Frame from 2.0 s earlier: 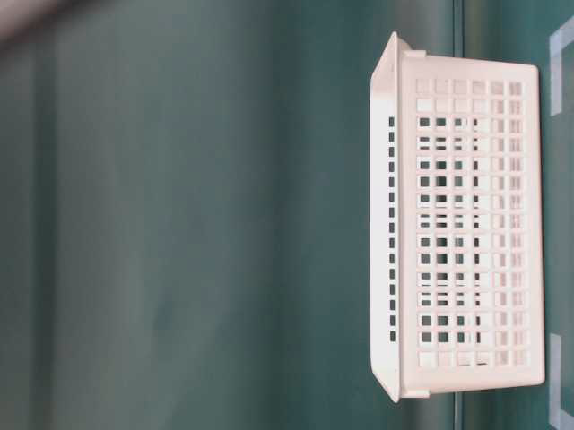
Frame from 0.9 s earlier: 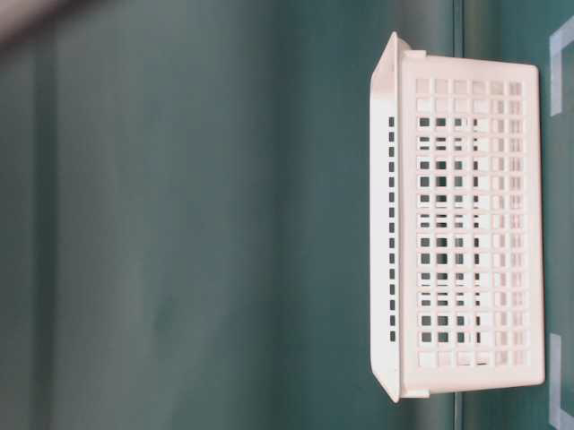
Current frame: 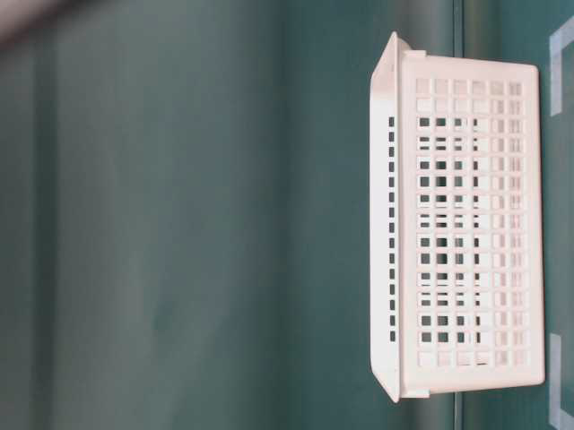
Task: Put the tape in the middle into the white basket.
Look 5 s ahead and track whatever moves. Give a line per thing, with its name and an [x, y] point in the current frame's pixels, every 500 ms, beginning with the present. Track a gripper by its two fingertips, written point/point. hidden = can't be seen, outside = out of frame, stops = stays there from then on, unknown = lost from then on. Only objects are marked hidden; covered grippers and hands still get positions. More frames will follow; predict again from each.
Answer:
black robot gripper: outside [211, 11]/[215, 0] [254, 70]/[261, 37] [316, 118]/[331, 96] [372, 142]/[394, 125] [413, 154]/[445, 139] [460, 173]/[502, 160] [509, 185]/[560, 174] [549, 202]/[572, 192] [572, 227]/[572, 219] [572, 234]/[572, 226]

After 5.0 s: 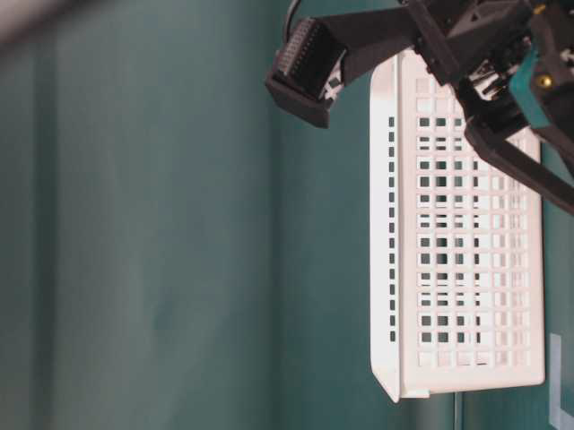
green tape roll: hidden hidden hidden hidden hidden hidden hidden hidden [496, 224] [400, 213] [370, 209]
black robot gripper: [572, 235]/[572, 227] [572, 247]/[572, 239] [572, 251]/[572, 244] [572, 254]/[572, 247] [572, 260]/[572, 258] [572, 269]/[572, 274] [572, 269]/[572, 279] [563, 262]/[566, 273] [496, 253]/[507, 261] [401, 244]/[402, 251] [369, 241]/[369, 246]

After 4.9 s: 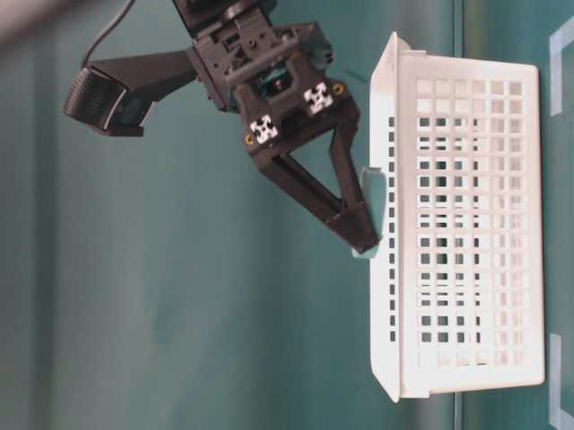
green tape roll: [370, 212] [367, 195] [363, 178] [382, 171] [436, 179] [489, 187] [510, 190] stops
black robot gripper: [370, 244]/[370, 249] [365, 225]/[365, 229] [361, 206]/[361, 210] [359, 197]/[359, 200] [362, 202]/[363, 205] [365, 206]/[366, 210] [376, 222]/[379, 227] [383, 226]/[399, 226] [366, 206]/[386, 198] [360, 157]/[378, 136] [353, 95]/[369, 63]

